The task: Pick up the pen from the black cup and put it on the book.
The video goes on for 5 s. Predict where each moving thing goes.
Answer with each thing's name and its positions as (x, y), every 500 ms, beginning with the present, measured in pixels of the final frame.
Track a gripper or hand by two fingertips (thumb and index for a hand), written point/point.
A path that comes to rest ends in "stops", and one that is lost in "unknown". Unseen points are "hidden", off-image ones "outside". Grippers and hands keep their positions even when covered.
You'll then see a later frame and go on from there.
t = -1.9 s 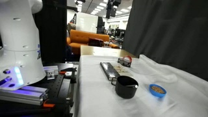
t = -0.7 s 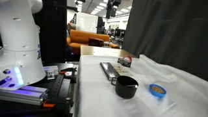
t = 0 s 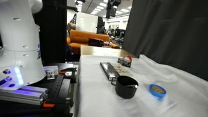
gripper: (114, 16)/(108, 18) (117, 16)/(110, 17) (118, 18)/(110, 15) (117, 18)/(108, 15) (118, 18)/(109, 15) (120, 16)/(111, 11) (120, 16)/(111, 10) (120, 16)/(111, 10) (120, 16)/(111, 10) (121, 14)/(111, 7) (116, 11)/(105, 1)

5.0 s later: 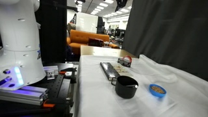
white VR controller: (35, 27) (36, 25) (36, 24) (35, 24) (37, 24) (39, 24) (40, 24) (42, 25) (43, 25) (37, 26) (33, 27)
human hand: outside outside outside (36, 22)/(39, 25) (38, 23)/(41, 26) (40, 23)/(43, 27) (42, 24)/(46, 28) (44, 26)/(48, 29) (45, 26)/(49, 30) outside outside
gripper: (116, 11)/(105, 1) (115, 8)/outside (115, 9)/outside (109, 9)/outside (108, 12)/(93, 2) (111, 18)/(95, 8) (117, 22)/(100, 14) (122, 28)/(104, 21) (124, 32)/(107, 26) (123, 34)/(106, 27) (123, 33)/(106, 27)

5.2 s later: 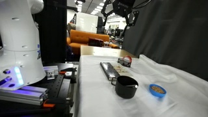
white VR controller: (33, 27) (34, 26) (36, 25) (39, 26) (42, 27) (43, 29) (36, 30) (45, 32) (50, 30) (40, 28) (43, 28)
human hand: outside outside outside (40, 28)/(45, 31) (43, 30)/(49, 33) (44, 31)/(50, 34) (38, 32)/(43, 35) (46, 34)/(53, 37) (51, 32)/(58, 35) (42, 31)/(47, 33) (45, 31)/(51, 33)
gripper: (123, 33)/(106, 27) (123, 33)/(105, 27) (123, 33)/(105, 27) (122, 34)/(105, 27) (119, 39)/(102, 32) (121, 48)/(104, 41) (121, 49)/(104, 42) (118, 54)/(101, 47) (126, 67)/(110, 61) (130, 69)/(113, 64) (129, 70)/(113, 65)

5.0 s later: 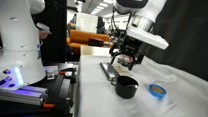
gray pen with blue cap: (128, 87) (128, 87) (128, 87) (128, 87) (128, 87) (128, 87) (128, 87) (128, 87) (127, 87) (128, 87) (134, 87)
white VR controller: (43, 28) (49, 30) (50, 31) (52, 31) (54, 31) (53, 30) (52, 30) (52, 30) (51, 29) (51, 26) (52, 23)
human hand: (45, 31)/(51, 33) (50, 32)/(56, 35) (51, 32)/(58, 35) (53, 33)/(59, 36) (56, 33)/(62, 35) (55, 32)/(61, 35) (54, 32)/(60, 34) (53, 32)/(58, 34) (52, 31)/(57, 33) (53, 29)/(58, 31) (54, 26)/(59, 28)
gripper: (129, 70)/(113, 65) (133, 76)/(117, 72) (135, 80)/(120, 76) (136, 82)/(120, 79) (140, 85)/(124, 82) (142, 87)/(127, 84) (142, 86)/(127, 84) (139, 88)/(128, 86) (135, 89)/(132, 89) (135, 90)/(132, 90) (143, 90)/(140, 89)

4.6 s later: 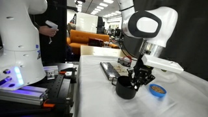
gray pen with blue cap: (128, 87) (135, 87) (141, 86) (147, 85) (150, 86) (153, 86) (156, 87) (156, 87) (156, 87) (157, 88) (167, 89)
black cup: (126, 87) (126, 88) (130, 88) (133, 89) (134, 89) (136, 90) (137, 91) (137, 91) (137, 91) (138, 91) (143, 94)
white VR controller: (52, 26) (52, 23) (52, 20) (52, 18) (51, 16) (50, 15) (49, 14) (49, 14) (49, 15) (50, 13) (51, 9)
human hand: (53, 28)/(58, 30) (54, 25)/(59, 27) (53, 23)/(59, 25) (53, 20)/(59, 22) (52, 19)/(58, 21) (52, 17)/(57, 20) (51, 16)/(56, 19) (51, 16)/(56, 19) (50, 17)/(55, 19) (51, 14)/(56, 16) (52, 11)/(58, 13)
gripper: (136, 90)/(133, 90) (145, 89)/(141, 89) (152, 87)/(149, 87) (158, 86)/(155, 85) (164, 87)/(161, 87) (171, 86)/(168, 86) (171, 86)/(168, 86) (171, 86)/(168, 86) (170, 86)/(167, 85) (171, 87)/(168, 87) (185, 87)/(181, 87)

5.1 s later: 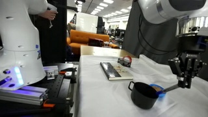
gray pen with blue cap: (170, 89) (175, 89) (167, 87) (159, 84) (157, 82) (151, 68) (142, 63) (133, 57) (126, 53) (123, 52) (121, 51)
black cup: (144, 95) (143, 96) (141, 94) (138, 93) stops
white VR controller: (51, 8) (51, 8) (50, 11) (48, 14) (47, 16) (41, 14) (39, 17) (38, 19) (37, 21) (36, 23) (35, 23)
human hand: (52, 11)/(58, 13) (52, 10)/(57, 12) (51, 13)/(56, 15) (50, 16)/(55, 18) (49, 17)/(54, 20) (42, 16)/(46, 18) (41, 18)/(45, 20) (39, 21)/(43, 23) (38, 23)/(42, 25) (37, 24)/(41, 26) (37, 25)/(41, 27)
gripper: (187, 88)/(183, 88) (194, 87)/(190, 87) (188, 85)/(184, 85) (174, 82)/(171, 82) (170, 80)/(167, 80) (162, 67)/(160, 67) (151, 56)/(149, 57) (140, 56)/(138, 56) (134, 53)/(132, 53) (130, 51)/(128, 52) (127, 50)/(125, 50)

